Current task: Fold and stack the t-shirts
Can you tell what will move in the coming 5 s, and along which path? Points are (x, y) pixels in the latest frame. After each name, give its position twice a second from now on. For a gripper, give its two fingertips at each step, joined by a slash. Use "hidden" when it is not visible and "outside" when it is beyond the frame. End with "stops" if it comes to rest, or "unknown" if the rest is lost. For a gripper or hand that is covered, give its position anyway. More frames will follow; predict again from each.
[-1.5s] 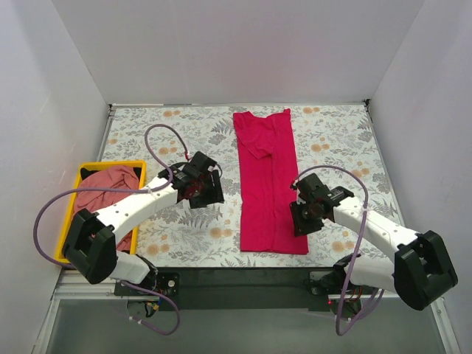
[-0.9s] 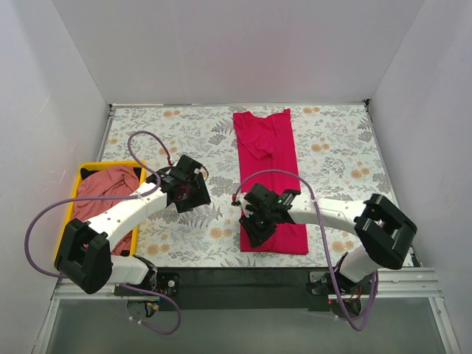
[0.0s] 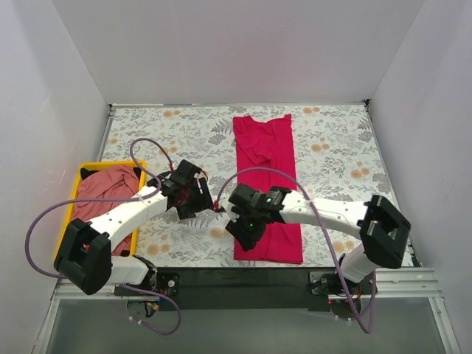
crimson t-shirt: (266, 189) (266, 189) (266, 189) (266, 189) (266, 189) (266, 188) (265, 170) (265, 162) stops
robot's left gripper: (196, 216)/(214, 209) (218, 233)/(235, 230) (224, 247)/(241, 246) (228, 251)/(245, 251) (235, 253)/(237, 253) (235, 251)/(237, 251) (237, 195)/(239, 194) (236, 165)/(238, 165) (237, 160)/(238, 160) (230, 166)/(241, 165) (248, 178)/(253, 178)
robot's right gripper: (244, 249)/(249, 241) (284, 233)/(299, 230) (293, 251)/(306, 251) (295, 259)/(302, 258) (297, 260)/(297, 260) (296, 256)/(296, 256) (291, 202)/(291, 202) (293, 168)/(293, 168) (293, 163)/(293, 163) (290, 163)/(296, 163) (271, 161)/(272, 161)

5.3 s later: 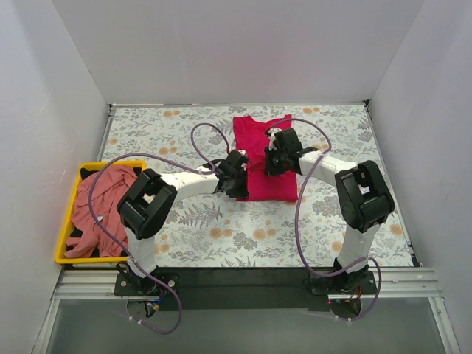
crimson t-shirt: (265, 159) (264, 161) (264, 161) (264, 161) (264, 162) (260, 167) stops
robot's left gripper: (246, 197)/(249, 197) (245, 202)/(248, 202) (234, 218)/(238, 217) (229, 199)/(242, 195) (245, 199)/(248, 198) (232, 204)/(235, 203) (226, 183)/(235, 179) (231, 165)/(237, 162) (226, 170)/(235, 165) (219, 199)/(230, 194) (216, 208)/(237, 202)
robot's right gripper: (265, 172)/(265, 172) (264, 164)/(265, 164) (262, 144)/(266, 143) (284, 178)/(292, 179) (287, 194)/(289, 195) (291, 196)/(293, 197) (286, 166)/(288, 167) (279, 164)/(281, 166) (286, 160)/(289, 162) (281, 198)/(284, 200) (285, 197)/(291, 199)

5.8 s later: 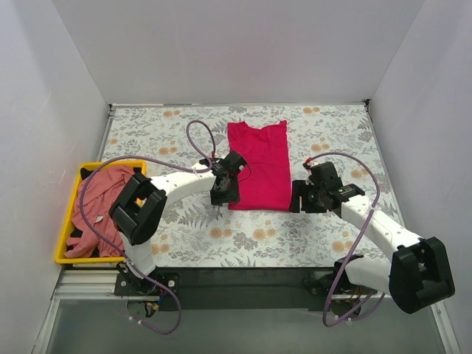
crimson t-shirt: (259, 167) (259, 167) (259, 167) (258, 170) (257, 171) (255, 173) (253, 184) (252, 224) (252, 208) (250, 204) (247, 200)
robot's left gripper: (222, 205)/(234, 204) (224, 209)/(236, 208) (233, 209)/(235, 209) (232, 212)/(234, 212) (232, 213)/(234, 213) (231, 216)/(233, 216) (225, 230)/(227, 230) (223, 268)/(226, 268) (217, 223)/(220, 222) (214, 206)/(217, 206) (212, 191)/(214, 191)
robot's right gripper: (290, 209)/(306, 209) (290, 213)/(307, 212) (286, 216)/(302, 216) (283, 211)/(294, 210) (283, 212)/(293, 211) (286, 212)/(288, 212) (285, 224)/(285, 224) (297, 253)/(297, 253) (289, 205)/(289, 205) (282, 184)/(282, 184) (276, 172)/(276, 172)

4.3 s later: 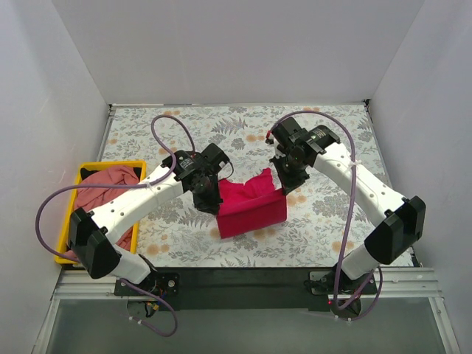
crimson t-shirt: (251, 205) (248, 202) (246, 200) (246, 199) (246, 199) (246, 198) (246, 197) (244, 194) stops
robot's left gripper: (215, 213)/(218, 213) (212, 198)/(214, 197) (212, 190)/(214, 190) (211, 192)/(213, 191) (201, 190)/(217, 184) (220, 192)/(228, 189) (218, 179)/(223, 176) (211, 181)/(214, 179) (207, 174)/(217, 166) (216, 213)/(217, 212) (204, 207)/(213, 202)
robot's right gripper: (285, 192)/(285, 192) (277, 175)/(277, 175) (273, 171)/(273, 171) (269, 172)/(269, 172) (272, 167)/(280, 164) (259, 178)/(264, 176) (251, 163)/(256, 162) (258, 169)/(260, 170) (263, 162)/(265, 163) (263, 210)/(264, 210) (257, 200)/(259, 199)

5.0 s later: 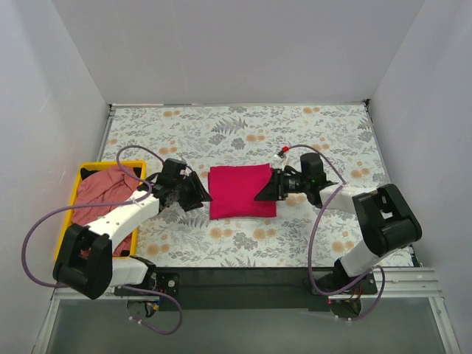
crimson t-shirt: (242, 192) (242, 192) (246, 192) (246, 192) (246, 192) (246, 192) (246, 192) (246, 192) (245, 192) (243, 191) (233, 182)
robot's left gripper: (203, 205)/(212, 199) (178, 198)/(192, 190) (176, 196)/(193, 188) (176, 195)/(194, 187) (171, 195)/(190, 185) (163, 196)/(180, 183) (170, 194)/(186, 181) (190, 203)/(205, 186) (213, 206)/(226, 188) (219, 200)/(221, 199) (208, 176)/(210, 176)
robot's right gripper: (254, 198)/(256, 198) (229, 211)/(231, 211) (246, 184)/(248, 184) (262, 178)/(264, 179) (233, 184)/(240, 178) (216, 224)/(223, 210) (221, 215)/(222, 214) (221, 208)/(221, 208) (221, 207)/(221, 207) (219, 209)/(219, 209) (218, 219)/(228, 202)

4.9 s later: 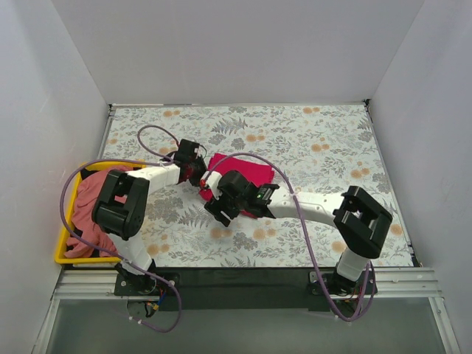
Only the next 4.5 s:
crimson t-shirt: (237, 185) (201, 162) (164, 140) (142, 135) (132, 134) (129, 133) stops
robot's left gripper: (211, 182)/(213, 181) (175, 148)/(177, 148) (138, 140)/(140, 139) (117, 135)/(119, 135) (107, 132)/(109, 132) (96, 132)/(113, 131) (137, 113)/(158, 103) (155, 131)/(180, 123) (105, 176)/(132, 164) (104, 189)/(130, 176)
robot's right gripper: (216, 218)/(226, 202) (238, 227)/(251, 210) (248, 232)/(262, 215) (245, 227)/(260, 211) (246, 228)/(262, 211) (247, 227)/(263, 211) (271, 192)/(294, 182) (322, 166)/(352, 166) (344, 182)/(375, 185) (344, 183)/(376, 185)

